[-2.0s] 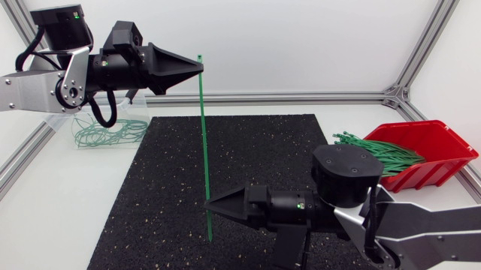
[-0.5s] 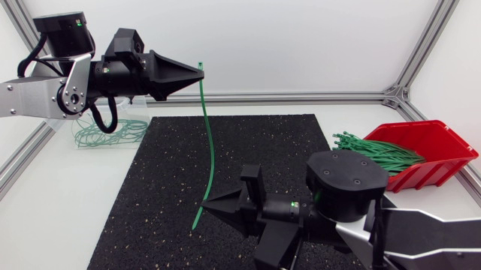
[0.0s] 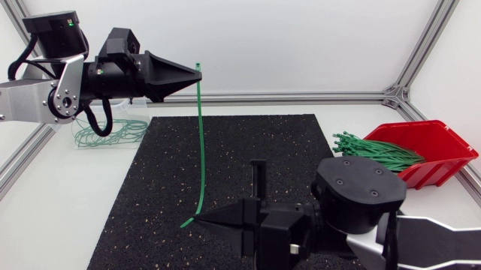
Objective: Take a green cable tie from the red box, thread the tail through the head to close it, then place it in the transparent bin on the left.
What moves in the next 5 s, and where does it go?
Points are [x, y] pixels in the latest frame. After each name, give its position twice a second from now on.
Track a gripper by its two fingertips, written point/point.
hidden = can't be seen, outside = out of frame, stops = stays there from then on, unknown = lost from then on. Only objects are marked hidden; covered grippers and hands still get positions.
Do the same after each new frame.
green cable tie: [201, 148] [205, 161] [206, 171] [186, 171] [186, 155] [201, 129] [209, 131] [205, 119] [201, 127] [203, 134] [203, 135]
robot's left gripper: [203, 78]/[203, 78] [208, 90]/[208, 90] [212, 99]/[212, 99] [206, 105]/[206, 105] [207, 95]/[207, 95] [219, 100]/[219, 100] [216, 97]/[216, 97] [215, 98]/[215, 98] [212, 102]/[212, 102] [208, 100]/[208, 100] [208, 100]/[208, 100]
robot's right gripper: [192, 217]/[192, 217] [195, 242]/[195, 242] [188, 245]/[188, 245] [153, 229]/[153, 229] [157, 126]/[157, 126] [172, 79]/[172, 79] [184, 69]/[184, 69] [189, 68]/[189, 68] [182, 64]/[182, 64] [190, 79]/[190, 79] [188, 81]/[188, 81]

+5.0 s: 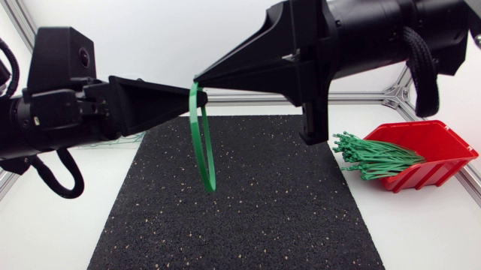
robot's right gripper: [188, 81]/[188, 81] [185, 89]/[185, 89] [184, 85]/[184, 85] [184, 87]/[184, 87] [185, 91]/[185, 91] [185, 89]/[185, 89] [185, 92]/[185, 92] [189, 95]/[189, 95] [182, 96]/[182, 96] [187, 91]/[187, 91] [187, 94]/[187, 94]

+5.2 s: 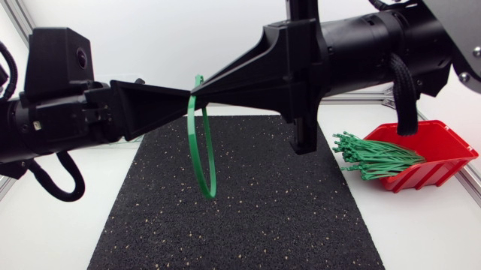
robot's left gripper: [209, 101]/[209, 101] [209, 101]/[209, 101] [214, 107]/[214, 107] [207, 100]/[207, 100] [209, 108]/[209, 108] [205, 107]/[205, 107] [201, 104]/[201, 104] [205, 110]/[205, 110] stops
robot's right gripper: [187, 94]/[187, 94] [189, 98]/[189, 98] [188, 94]/[188, 94] [191, 94]/[191, 94] [197, 86]/[197, 86] [189, 84]/[191, 91] [202, 71]/[206, 90] [194, 89]/[199, 106] [198, 78]/[202, 95] [198, 76]/[202, 94] [193, 76]/[197, 93]

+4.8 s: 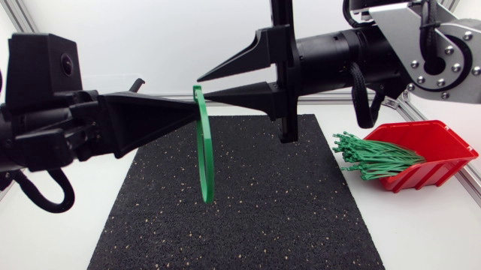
green cable tie: [205, 143] [205, 143] [201, 140] [203, 131] [205, 142] [207, 155] [144, 112] [82, 57] [83, 65] [107, 132] [107, 133]
robot's left gripper: [205, 113]/[205, 113] [206, 113]/[206, 113] [206, 113]/[206, 113] [207, 115]/[207, 115] [206, 126]/[206, 126] [208, 139]/[208, 139] [136, 104]/[136, 104] [41, 14]/[41, 14] [82, 63]/[82, 63] [83, 88]/[108, 87] [57, 73]/[93, 73]
robot's right gripper: [193, 79]/[197, 96] [185, 80]/[189, 94] [190, 81]/[190, 83] [190, 93]/[190, 93] [206, 80]/[216, 117] [249, 117]/[270, 135] [293, 93]/[327, 94] [330, 81]/[372, 76] [344, 90]/[389, 83] [355, 94]/[402, 87] [374, 85]/[424, 79]

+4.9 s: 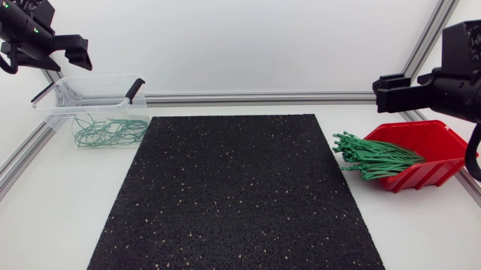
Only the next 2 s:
robot's left gripper: [59, 70]/[94, 69] [57, 101]/[96, 101] [54, 134]/[95, 133] [46, 155]/[89, 155] [53, 166]/[96, 167]
robot's right gripper: [369, 86]/[419, 79] [396, 93]/[449, 89] [405, 112]/[459, 110] [390, 144]/[439, 142] [375, 164]/[418, 162]

